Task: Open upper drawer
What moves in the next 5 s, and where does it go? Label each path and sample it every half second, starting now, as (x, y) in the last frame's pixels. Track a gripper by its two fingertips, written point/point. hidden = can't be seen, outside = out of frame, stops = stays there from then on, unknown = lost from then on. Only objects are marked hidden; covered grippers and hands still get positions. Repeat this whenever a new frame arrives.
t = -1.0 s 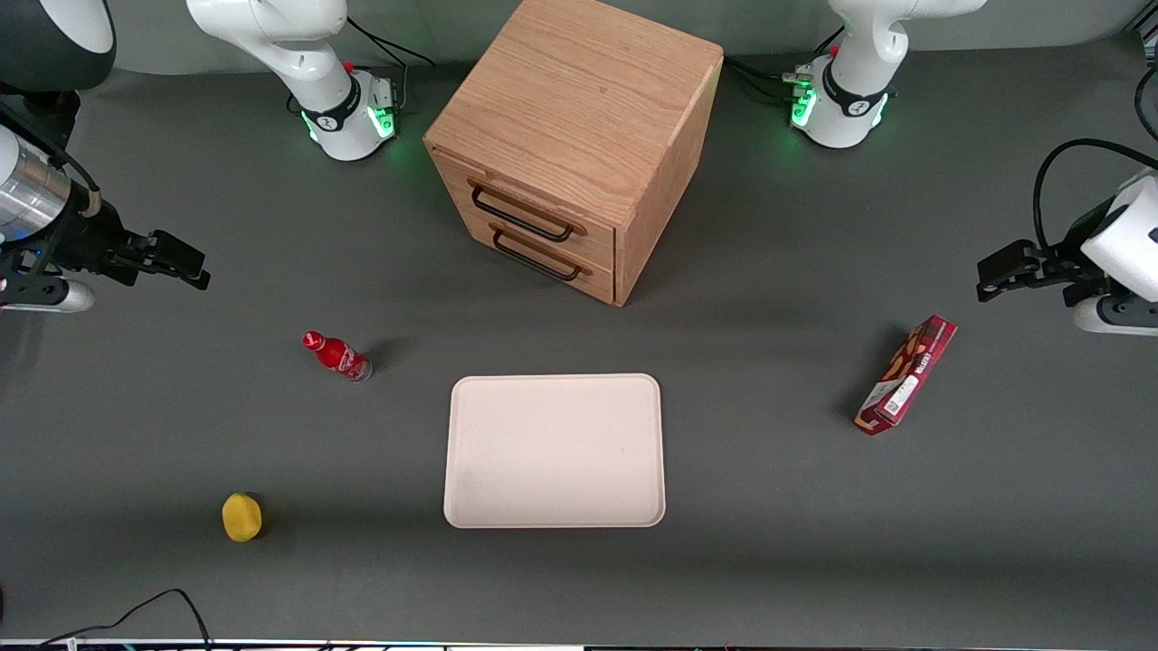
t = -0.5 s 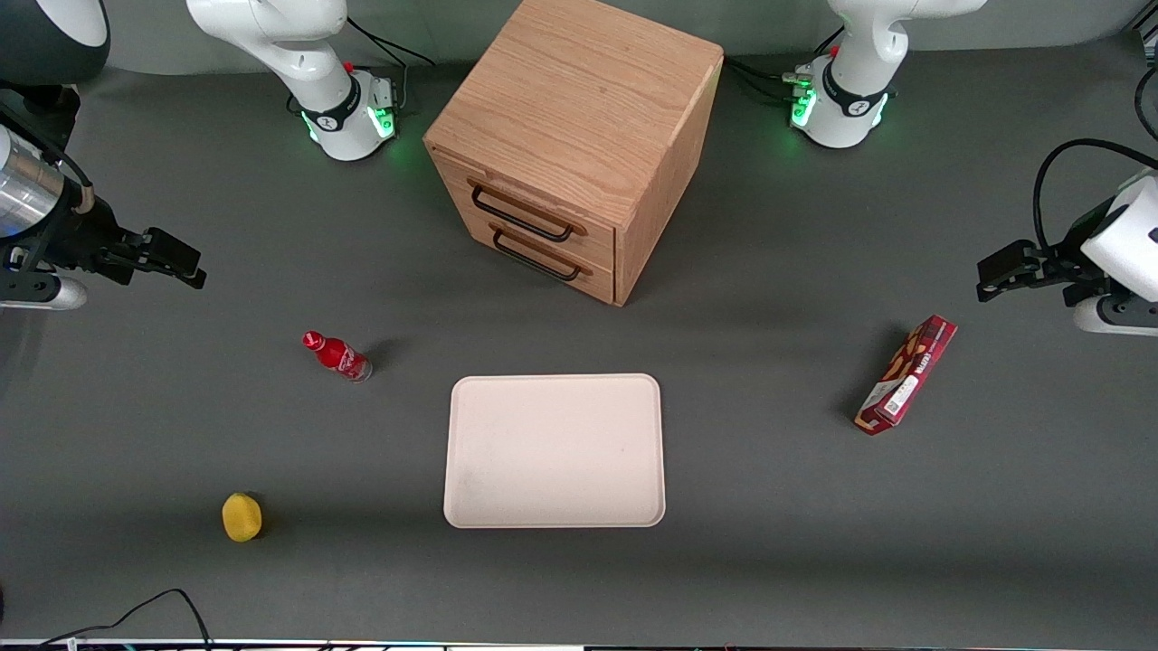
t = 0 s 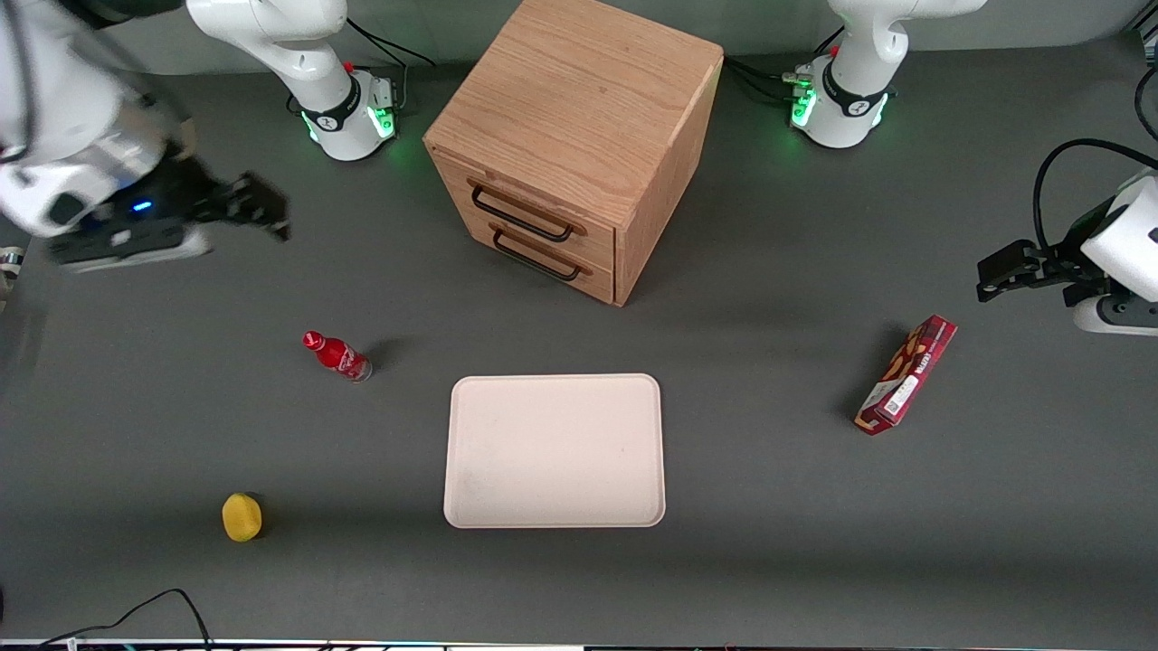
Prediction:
upper wooden drawer with black handle: (565, 143) (565, 143) (565, 143) (565, 143) (565, 143) (565, 143) (561, 149) (550, 168) (527, 206) (504, 244) (490, 266)
gripper: (215, 246)/(285, 235) (348, 207)/(406, 164) (417, 237)/(451, 181) (462, 259)/(492, 209) (485, 265)/(514, 218) (494, 263)/(523, 217) (497, 263)/(526, 218) (482, 289)/(511, 245) (459, 337)/(488, 292) (425, 373)/(452, 326) (417, 397)/(444, 351)

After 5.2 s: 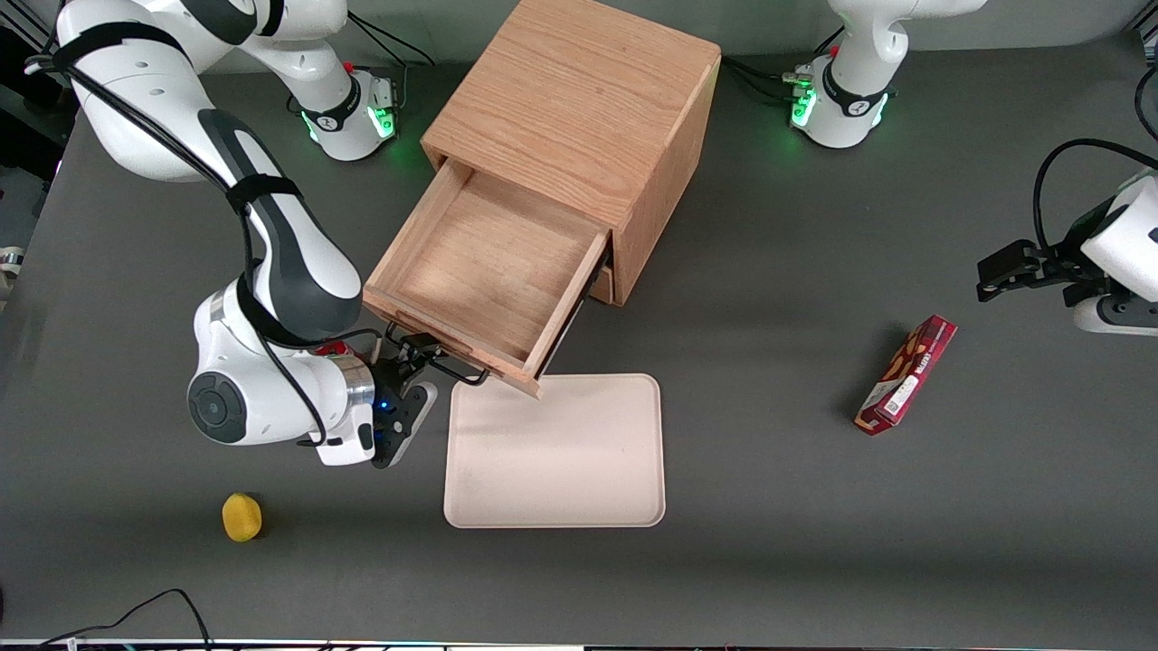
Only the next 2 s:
gripper: (416, 402)/(443, 356) (397, 395)/(424, 346) (310, 358)/(361, 309) (157, 259)/(229, 237) (134, 232)/(205, 221)

